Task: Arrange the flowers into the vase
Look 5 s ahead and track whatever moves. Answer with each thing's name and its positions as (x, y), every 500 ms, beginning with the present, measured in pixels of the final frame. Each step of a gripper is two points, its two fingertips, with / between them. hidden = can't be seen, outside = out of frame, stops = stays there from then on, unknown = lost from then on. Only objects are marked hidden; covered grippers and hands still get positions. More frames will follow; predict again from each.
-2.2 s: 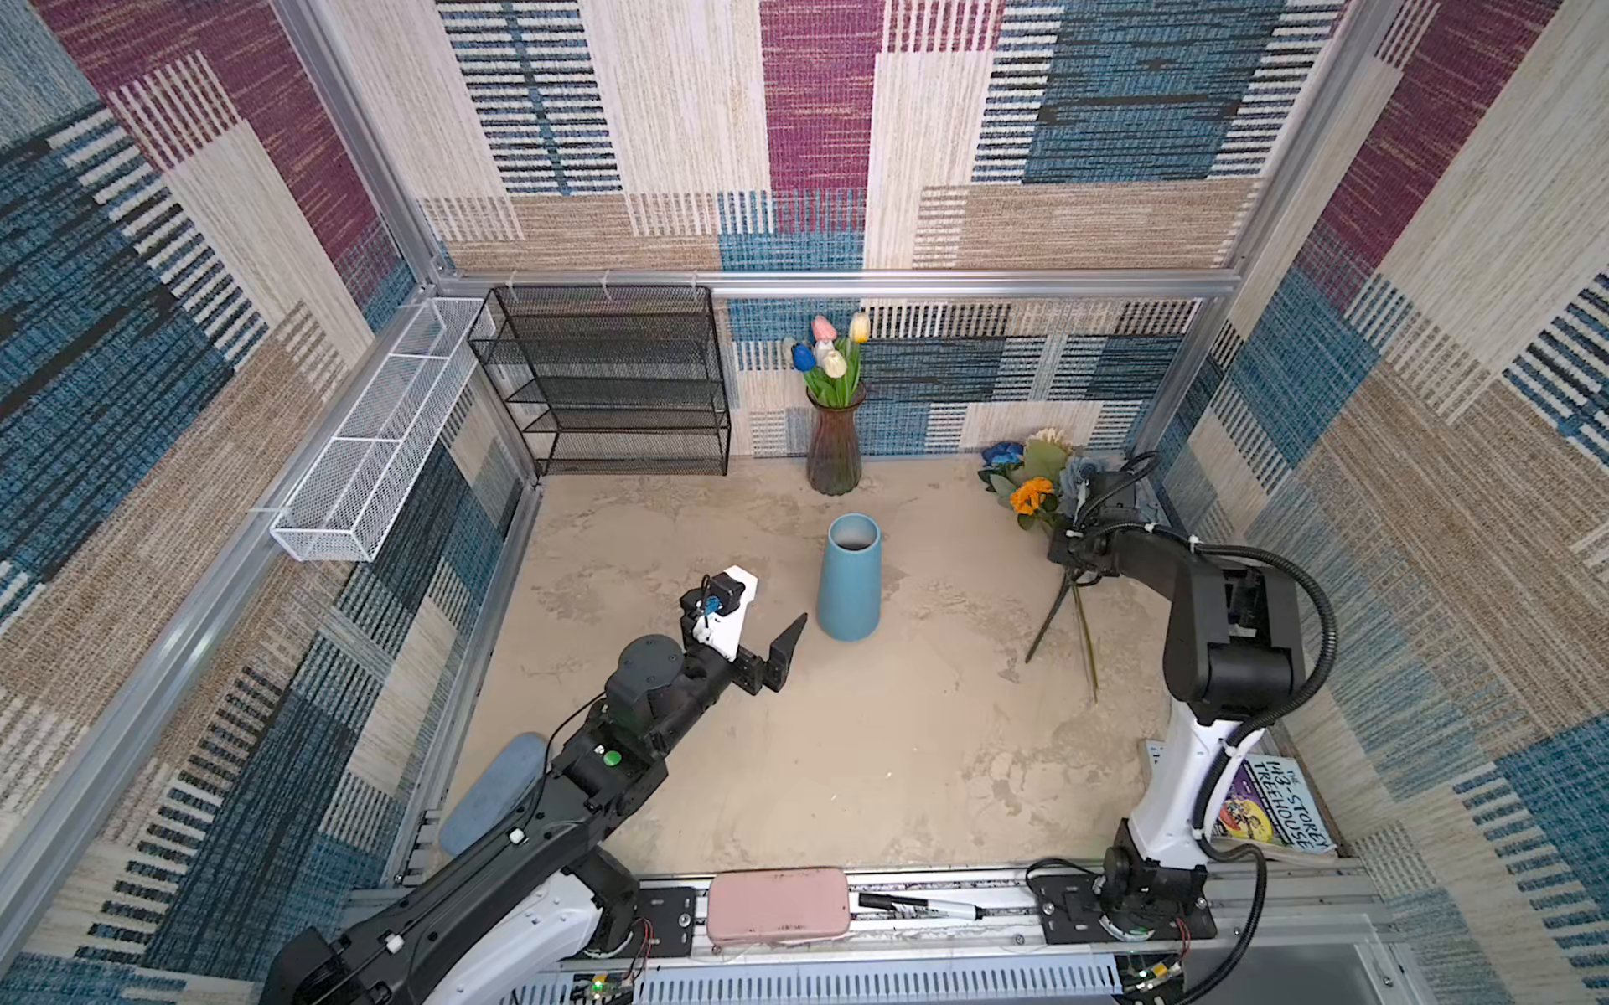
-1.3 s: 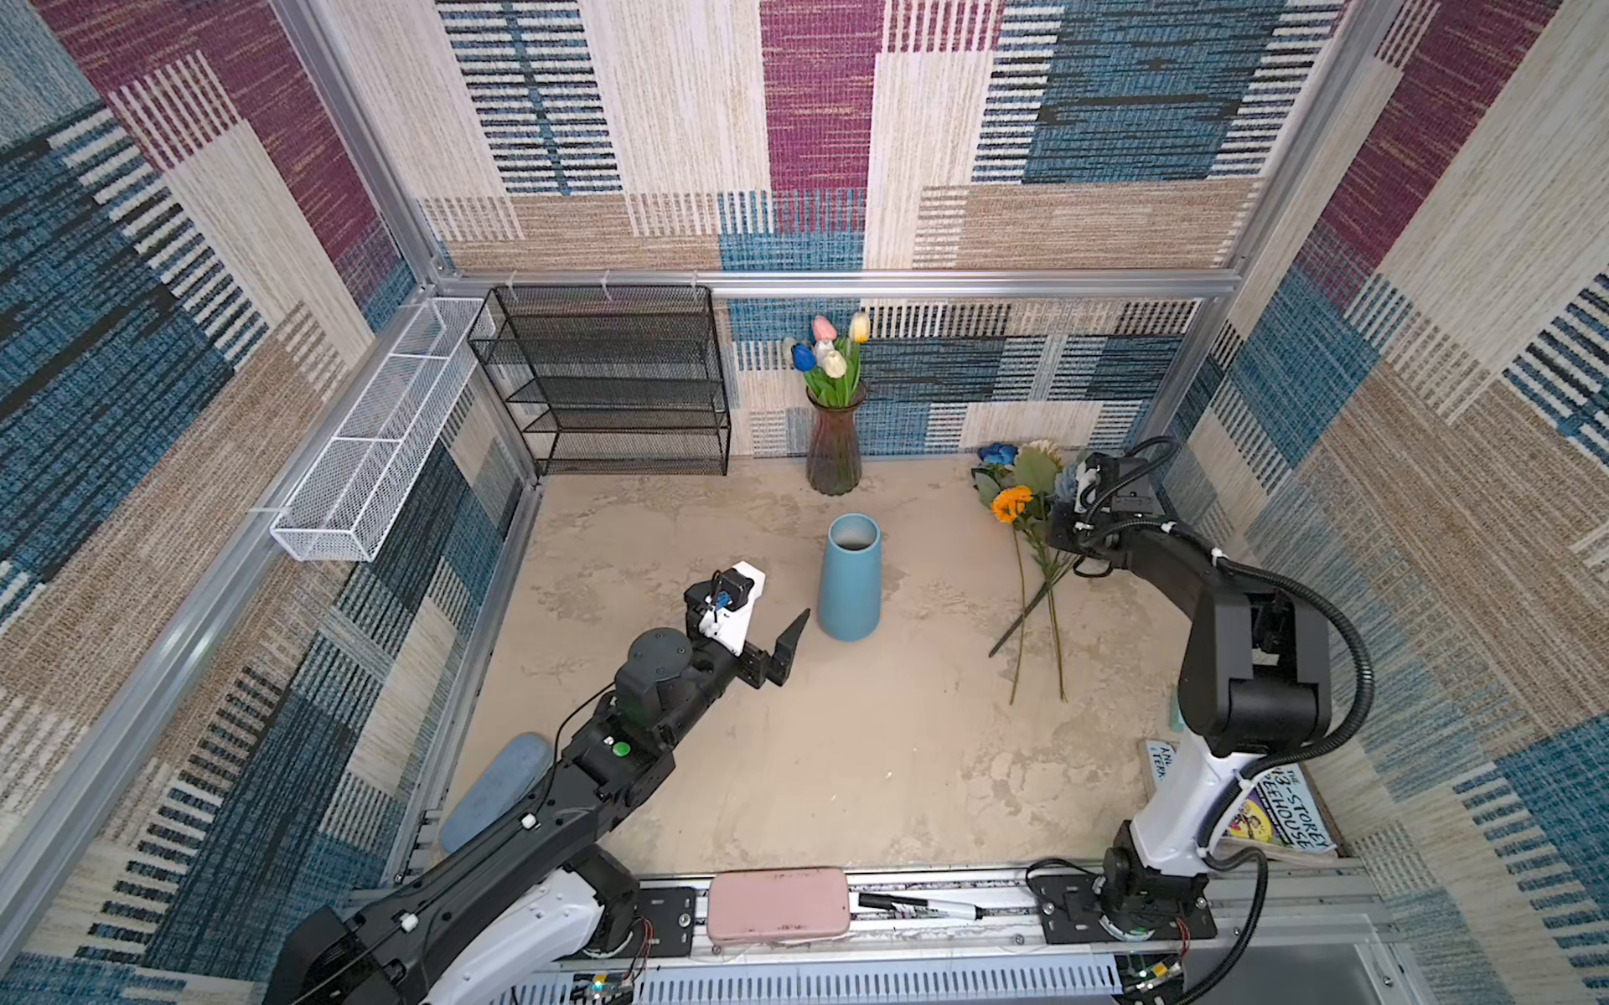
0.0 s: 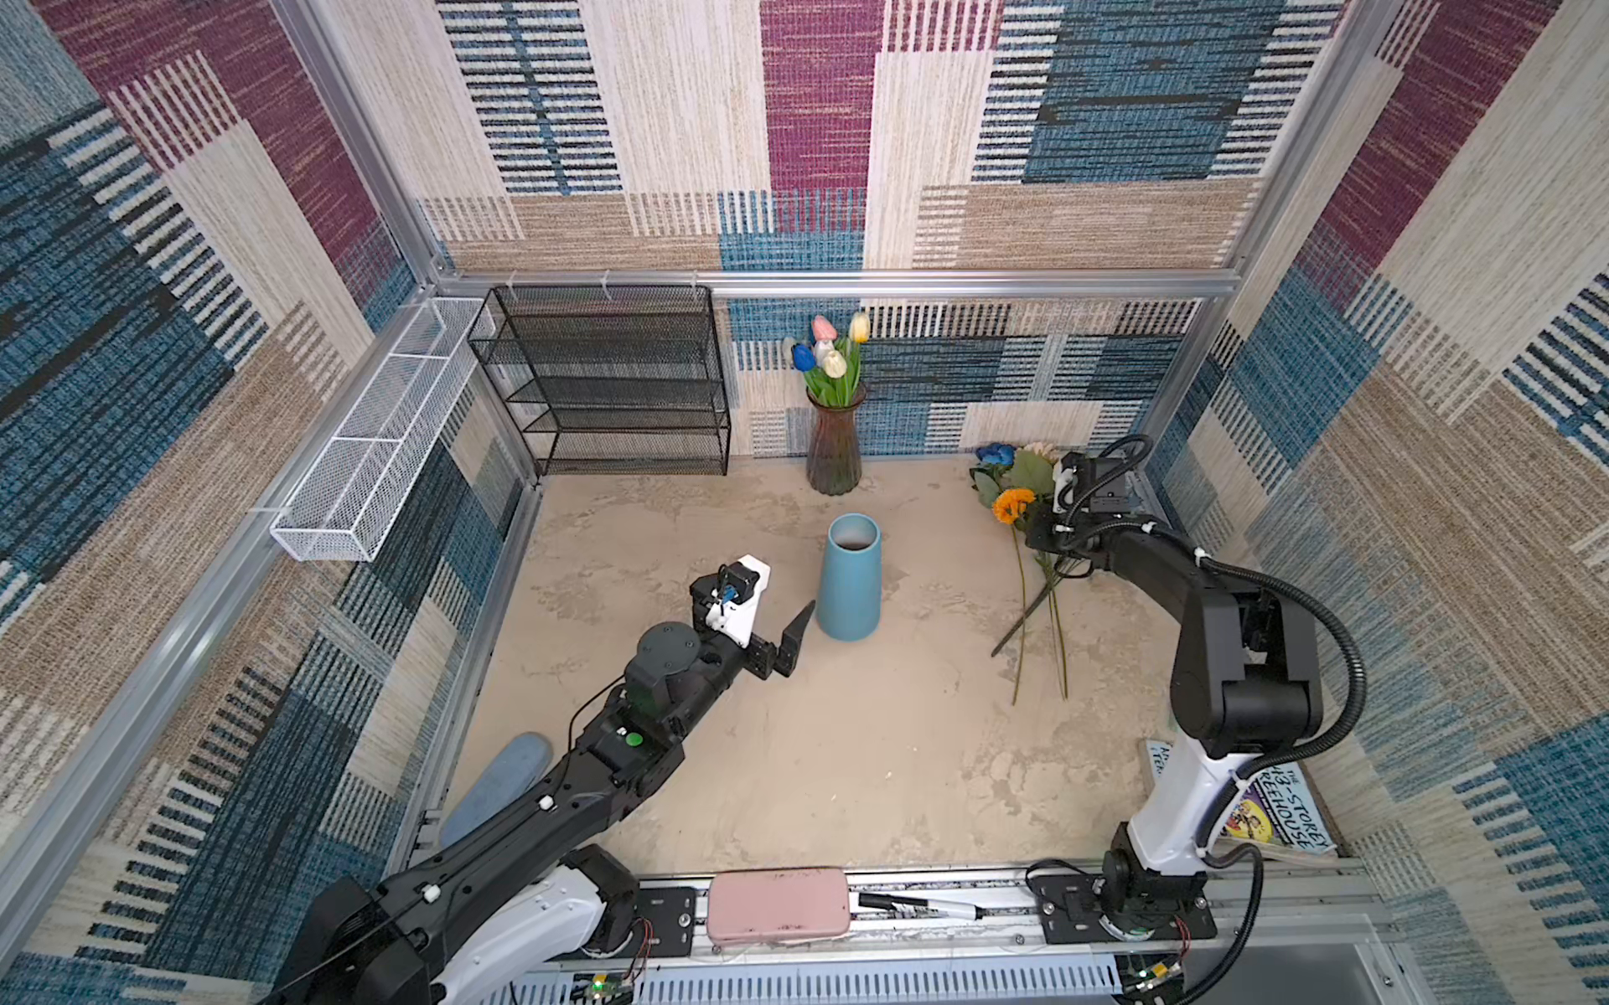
dark blue rose: (1013, 543) (1011, 543) (989, 527) (967, 494) (971, 374) (938, 273) (898, 262) (843, 371) (837, 418) (853, 421) (859, 420)
robot's right gripper: (1024, 527)/(1044, 531) (1005, 561)/(1018, 564) (991, 553)/(993, 554) (965, 521)/(967, 521) (975, 446)/(977, 446) (916, 362)/(918, 360) (879, 342)/(881, 341) (857, 447)/(858, 445) (853, 493)/(856, 489) (851, 505)/(868, 485) (914, 460)/(947, 443)

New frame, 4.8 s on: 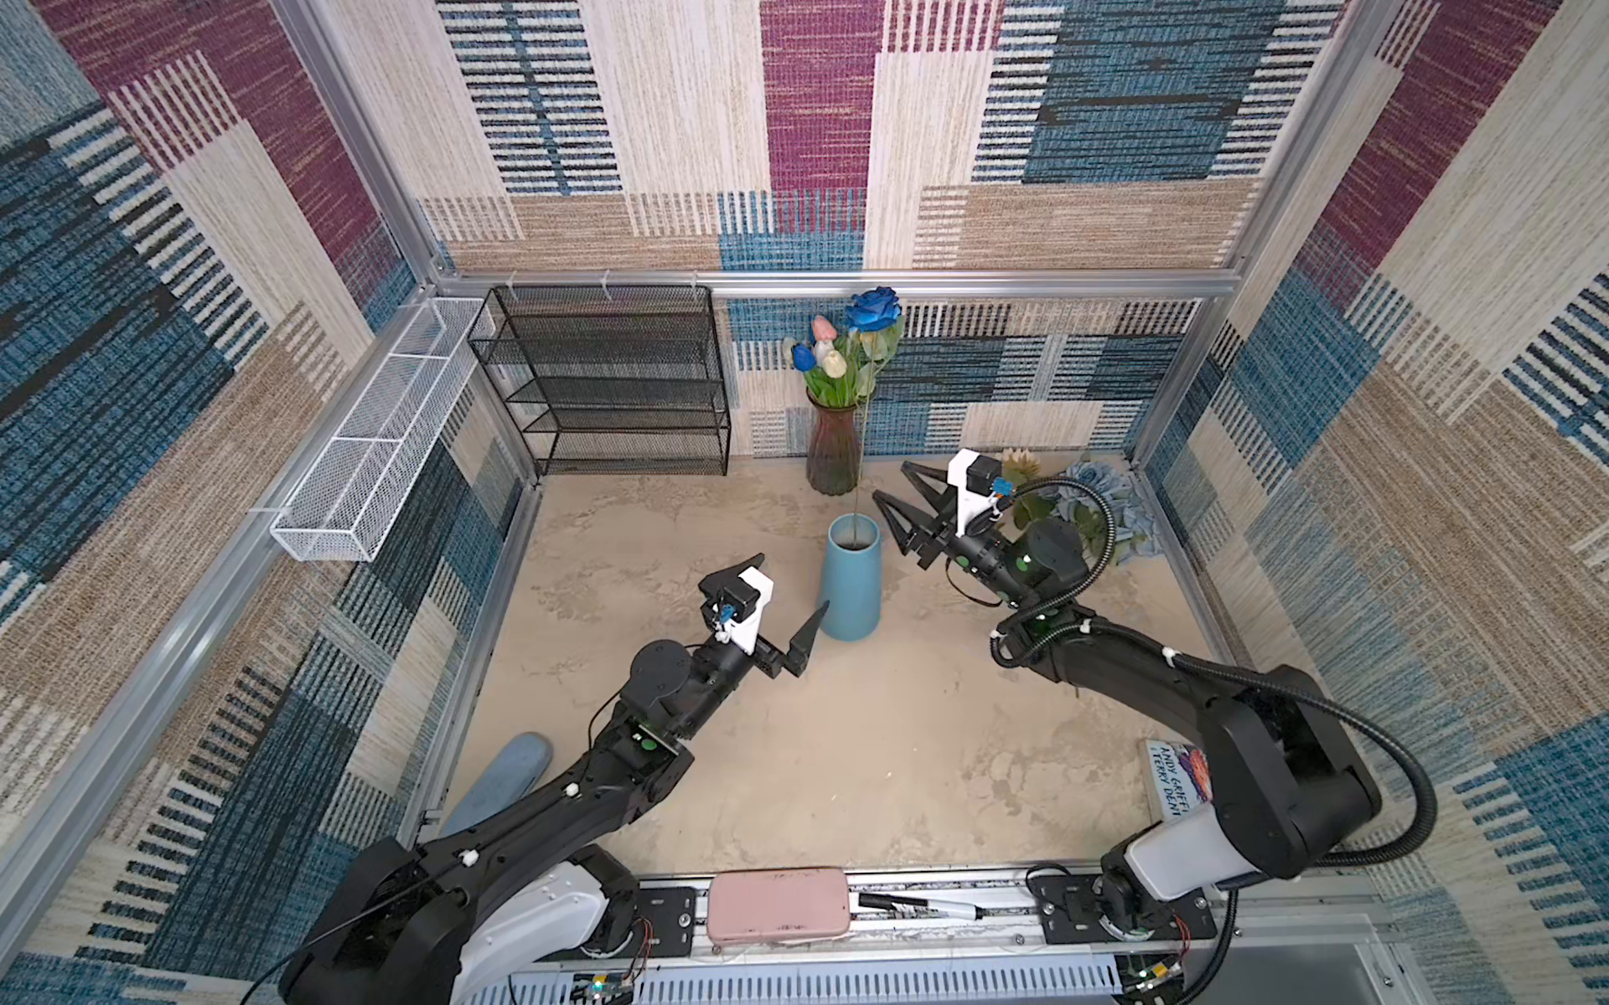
cream sunflower: (1041, 540) (1041, 540) (1041, 540) (1041, 540) (1043, 540) (1043, 525) (1060, 450) (1021, 369) (950, 312) (918, 314) (876, 404)
robot's left gripper: (763, 557)/(826, 603) (784, 562)/(840, 618) (800, 567)/(851, 625) (805, 564)/(856, 622) (806, 563)/(856, 621) (804, 561)/(855, 619) (791, 554)/(847, 612) (786, 550)/(844, 606) (773, 559)/(833, 610) stops
robot's right gripper: (876, 493)/(903, 467) (977, 470)/(1005, 474) (1008, 540)/(1032, 543) (1022, 531)/(1050, 534) (1036, 544)/(1050, 546) (1043, 529)/(1046, 529) (1068, 451)/(1071, 452) (1006, 407)/(1009, 405) (927, 348)/(929, 346) (896, 358)/(898, 356) (868, 443)/(870, 441)

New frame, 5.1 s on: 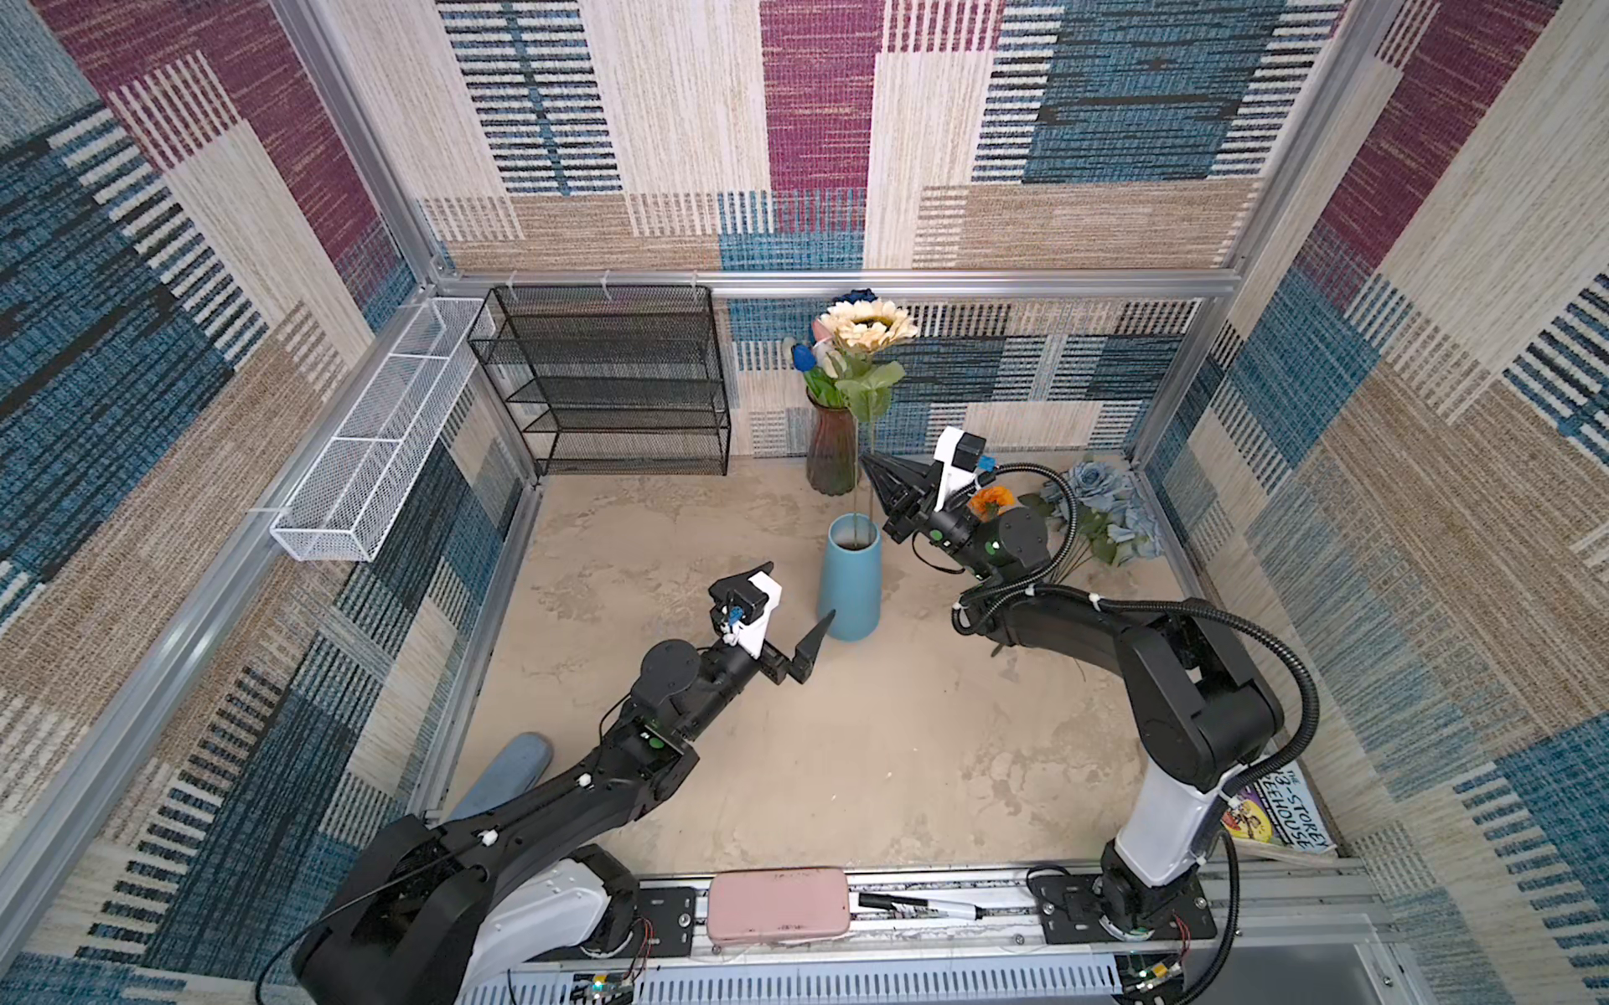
cream sunflower: (867, 422) (896, 461) (893, 447) stops
orange flower: (1021, 560) (1021, 560) (1021, 560) (1021, 560) (1021, 560) (1019, 565) (1014, 573) (1011, 575) (1013, 575) (1017, 537) (1021, 440)
robot's left gripper: (772, 566)/(832, 612) (771, 563)/(831, 609) (771, 560)/(832, 606) (771, 552)/(833, 599) (846, 559)/(888, 628) (880, 598)/(907, 670) (885, 596)/(911, 669) (891, 585)/(917, 657) (892, 585)/(918, 657) (887, 587)/(914, 659) (842, 555)/(883, 627)
robot's right gripper: (865, 454)/(866, 452) (861, 474)/(878, 460) (855, 471)/(890, 451) (883, 491)/(932, 466) (1000, 454)/(1026, 457) (1003, 548)/(1033, 545) (1000, 568)/(1028, 562) (994, 564)/(1025, 556) (993, 592)/(1018, 585) (995, 576)/(1001, 574) (1002, 470)/(1005, 469)

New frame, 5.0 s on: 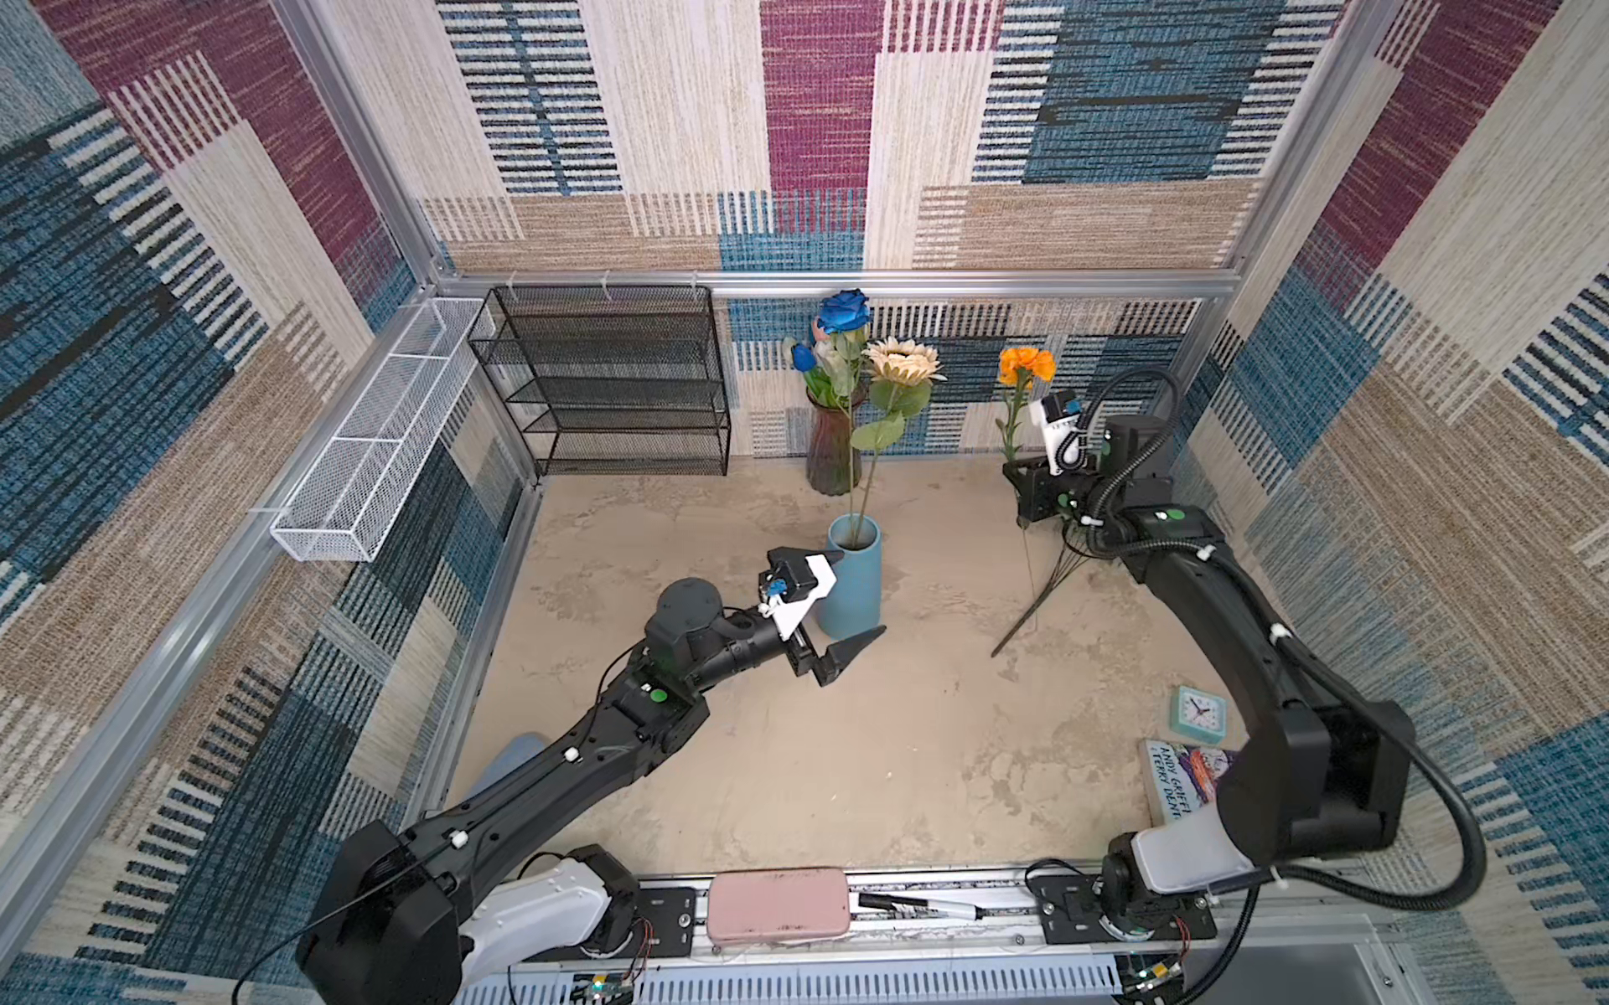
orange flower: (1021, 440) (998, 382) (934, 383) (883, 408) (850, 457) (825, 481) (806, 495) stops
robot's left gripper: (842, 555)/(882, 626) (760, 531)/(815, 573) (760, 539)/(815, 581) (756, 552)/(810, 595) (765, 555)/(818, 595) (767, 551)/(819, 593) (777, 550)/(828, 598) (890, 598)/(917, 676) (916, 630)/(934, 705) stops
robot's right gripper: (1002, 470)/(1005, 469) (964, 439)/(967, 436) (880, 418)/(882, 414) (850, 441)/(853, 438) (829, 495)/(831, 493) (826, 518)/(855, 489) (899, 513)/(942, 481) (1048, 478)/(1080, 488) (1051, 542)/(1081, 557) (1045, 553)/(1078, 570) (1050, 584)/(1083, 607)

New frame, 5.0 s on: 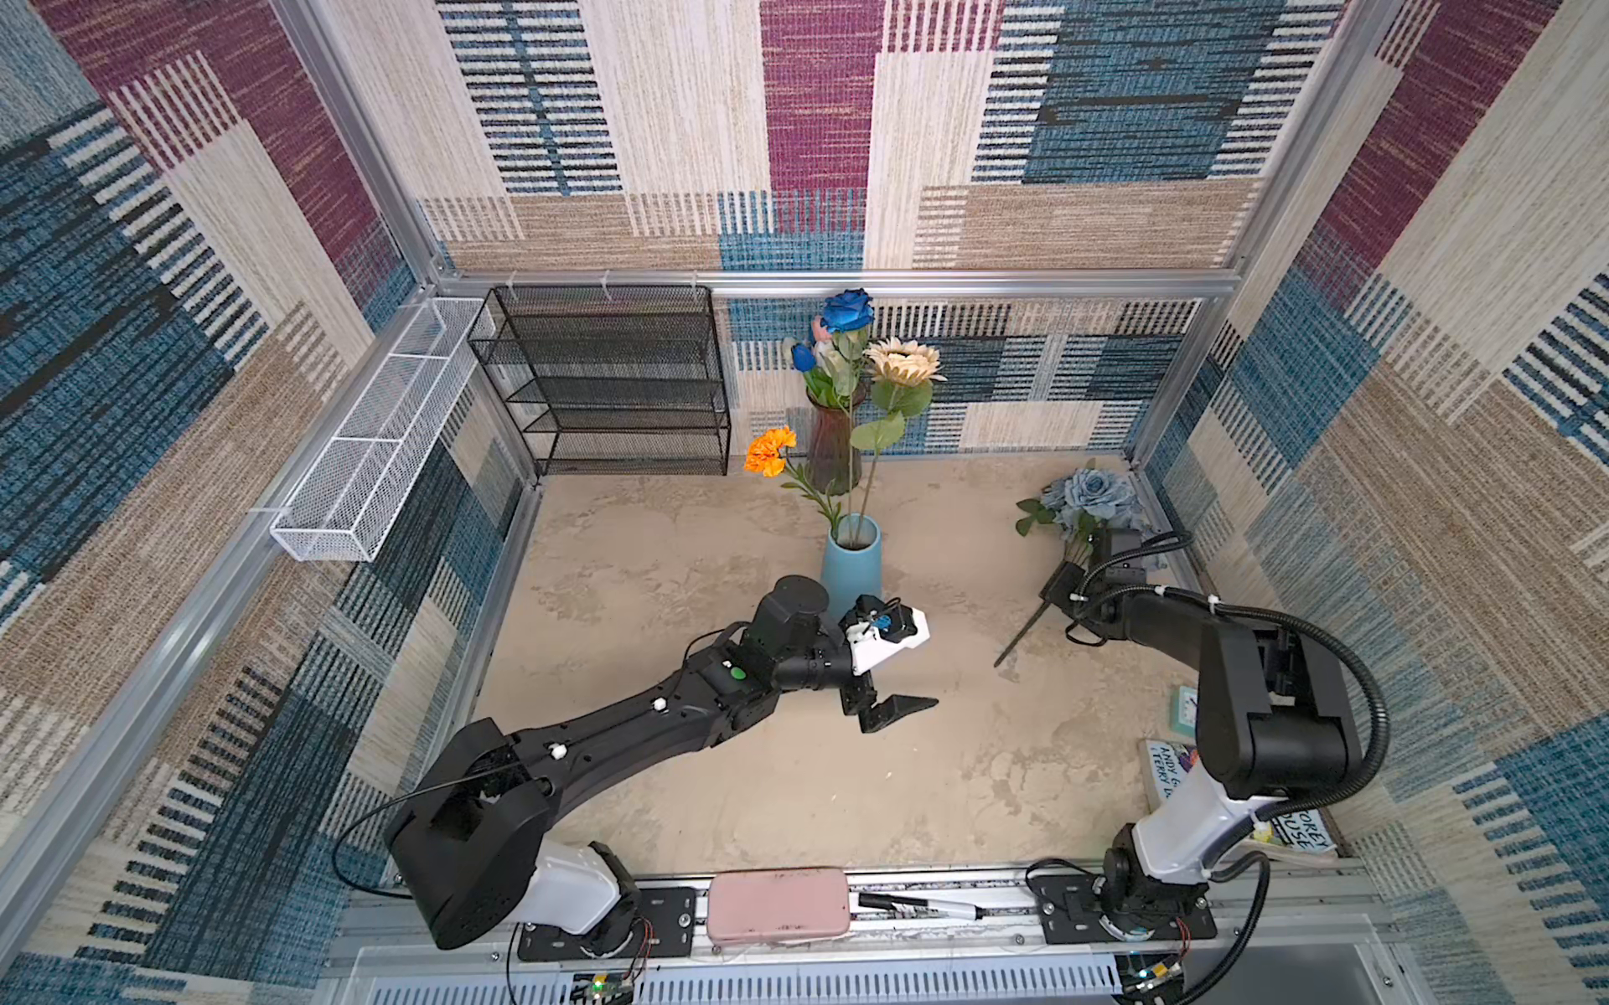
cream sunflower: (882, 445) (882, 445) (882, 445) (882, 445) (882, 445) (882, 445) (883, 445) (885, 445) (885, 445) (893, 442) (922, 426)
pale blue rose bunch: (1074, 538) (1100, 473) (1126, 407) (1085, 369) (952, 344) (880, 389) (843, 450) (824, 495) (820, 494) (827, 489) (862, 474)
teal vase: (850, 578) (850, 578) (850, 578) (850, 578) (850, 578) (850, 578) (850, 578) (850, 578) (850, 578) (855, 575) (882, 562)
robot's left gripper: (916, 627)/(934, 702) (916, 626)/(934, 701) (902, 601)/(927, 681) (779, 542)/(828, 599) (763, 557)/(814, 605) (767, 562)/(818, 608) (775, 562)/(824, 607) (775, 562)/(823, 608) (765, 580)/(815, 629) stops
robot's right gripper: (1050, 585)/(1083, 607) (1041, 581)/(1044, 583) (1057, 525)/(1060, 526) (1007, 468)/(1009, 465) (900, 434)/(902, 432) (868, 465)/(870, 462) (841, 523)/(853, 509) (864, 551)/(904, 508) (858, 571)/(903, 527) (831, 565)/(870, 521) (827, 565)/(855, 529)

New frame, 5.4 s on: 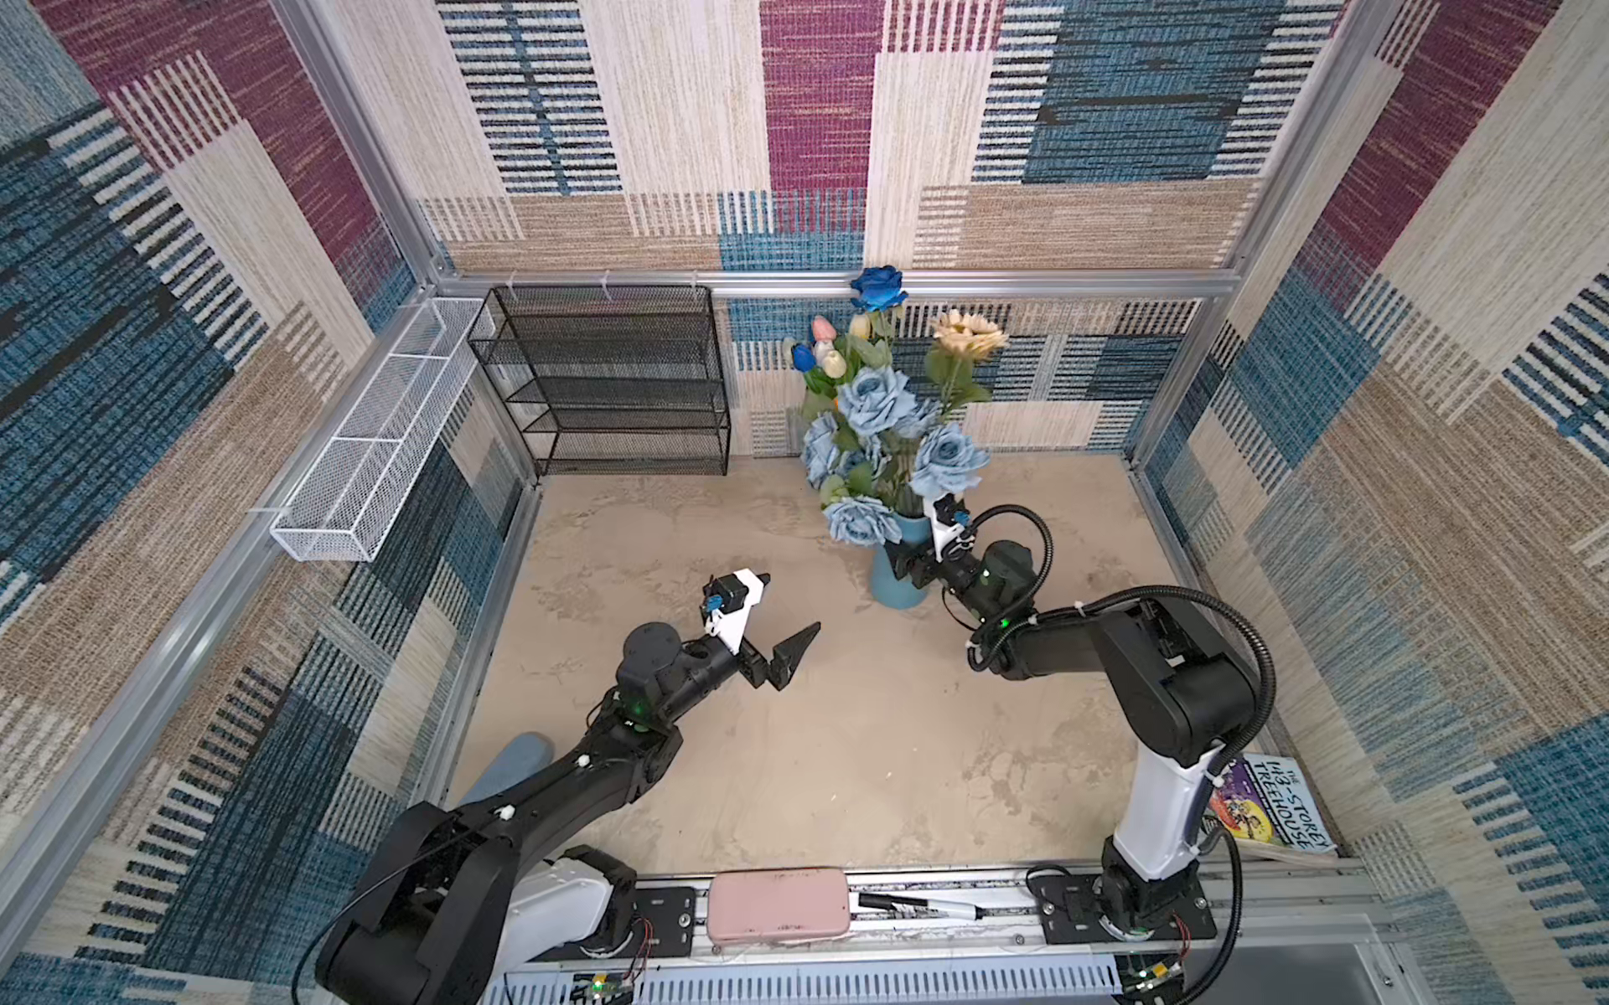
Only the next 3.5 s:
dark blue rose: (885, 394) (988, 371) (1069, 360) (1084, 357) (1072, 349) stops
cream sunflower: (943, 415) (1026, 396) (1065, 385) (1065, 373) (1054, 364) stops
pale blue rose bunch: (888, 462) (939, 409) (970, 376) (969, 363) stops
teal vase: (902, 553) (951, 510) (970, 472) stops
robot's left gripper: (769, 578)/(818, 626) (768, 579)/(817, 627) (761, 583)/(812, 630) (763, 583)/(813, 630) (763, 578)/(814, 625) (681, 562)/(751, 581) (585, 605)/(655, 600) (603, 624)/(669, 621)
robot's right gripper: (881, 526)/(923, 500) (949, 468)/(1000, 462) (971, 432)/(1021, 437) (956, 423)/(1005, 427) (951, 421)/(1010, 424) (981, 434)/(1047, 437) (1036, 551)/(1107, 562) (1038, 594)/(1108, 597)

